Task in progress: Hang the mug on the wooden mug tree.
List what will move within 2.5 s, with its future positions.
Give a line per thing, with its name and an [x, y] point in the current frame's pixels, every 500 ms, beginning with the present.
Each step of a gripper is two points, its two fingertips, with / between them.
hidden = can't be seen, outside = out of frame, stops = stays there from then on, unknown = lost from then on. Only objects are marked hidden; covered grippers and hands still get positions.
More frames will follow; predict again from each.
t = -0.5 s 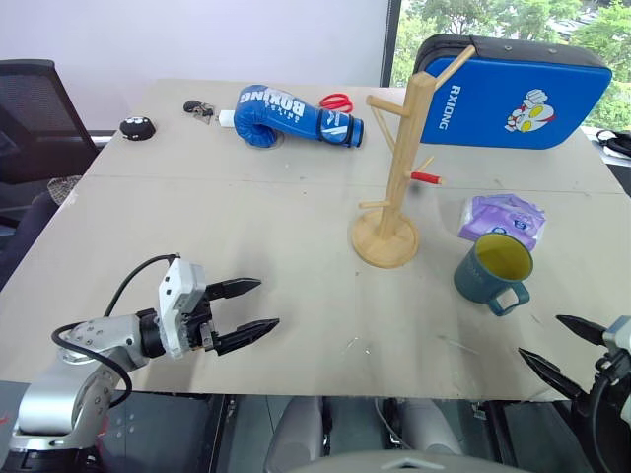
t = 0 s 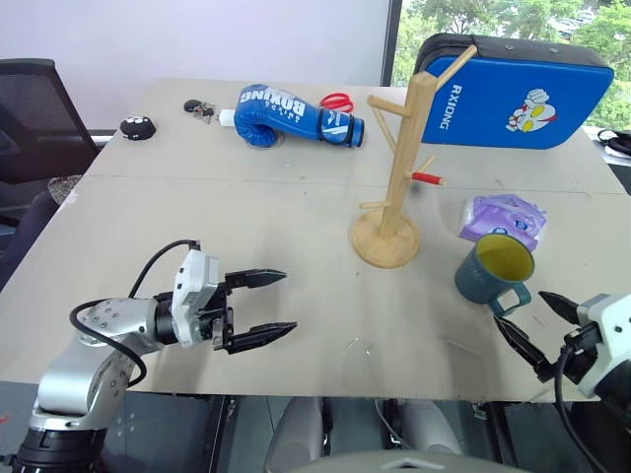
teal mug with yellow interior: [494, 273] [494, 273] [496, 271] [501, 278] [464, 238] [419, 200]
left gripper: [287, 275]/[297, 323] [291, 271]/[301, 322] [293, 272]/[302, 325] [288, 270]/[299, 322] [275, 244]/[287, 294] [259, 244]/[274, 295]
right gripper: [494, 316]/[538, 292] [496, 307]/[527, 294] [500, 299]/[521, 292] [514, 291]/[525, 286] [490, 234]/[498, 227] [441, 187]/[446, 179]

